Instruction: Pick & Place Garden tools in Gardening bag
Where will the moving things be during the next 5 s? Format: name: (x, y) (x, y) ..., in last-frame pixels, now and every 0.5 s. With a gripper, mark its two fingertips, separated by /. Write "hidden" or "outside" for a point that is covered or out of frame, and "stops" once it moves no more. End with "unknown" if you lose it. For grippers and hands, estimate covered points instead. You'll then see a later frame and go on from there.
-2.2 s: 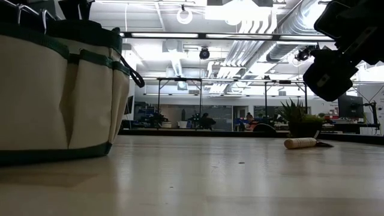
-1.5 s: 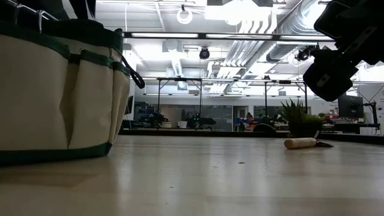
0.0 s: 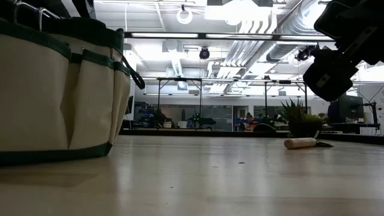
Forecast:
hand rake with wooden handle: (49, 22) (49, 18) (58, 6) (77, 1) hidden hidden hidden hidden hidden hidden hidden
robot's left gripper: (85, 43)/(98, 39) (85, 42)/(97, 38) (90, 28)/(98, 25) (104, 7)/(111, 3) (97, 11)/(105, 7) outside outside outside outside outside outside
robot's right gripper: (339, 20)/(313, 52) (338, 20)/(313, 52) (338, 20)/(313, 52) (339, 20)/(313, 52) (339, 25)/(314, 57) (351, 25)/(321, 57) (305, 80)/(288, 91) (302, 59)/(289, 81) outside outside outside

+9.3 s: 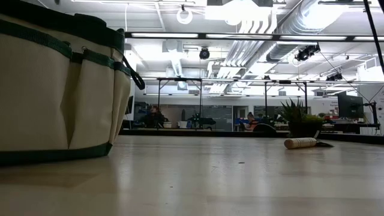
hand rake with wooden handle: (57, 1) (49, 5) (48, 6) (39, 6) (40, 8) (48, 10) (48, 7) (52, 7) (59, 8) (67, 11) (71, 19)

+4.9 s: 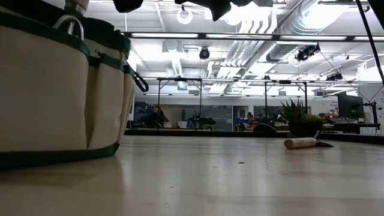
hand rake with wooden handle: (71, 18) (66, 24) (78, 30) (80, 31) (80, 31) (77, 38) (72, 45) stops
robot's right gripper: outside outside outside outside outside outside outside outside (254, 32)/(254, 32) outside outside

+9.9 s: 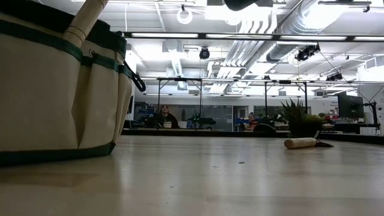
robot's right gripper: outside outside outside outside outside outside outside outside outside/(279, 10) (279, 1)/(280, 17) (279, 1)/(280, 17)

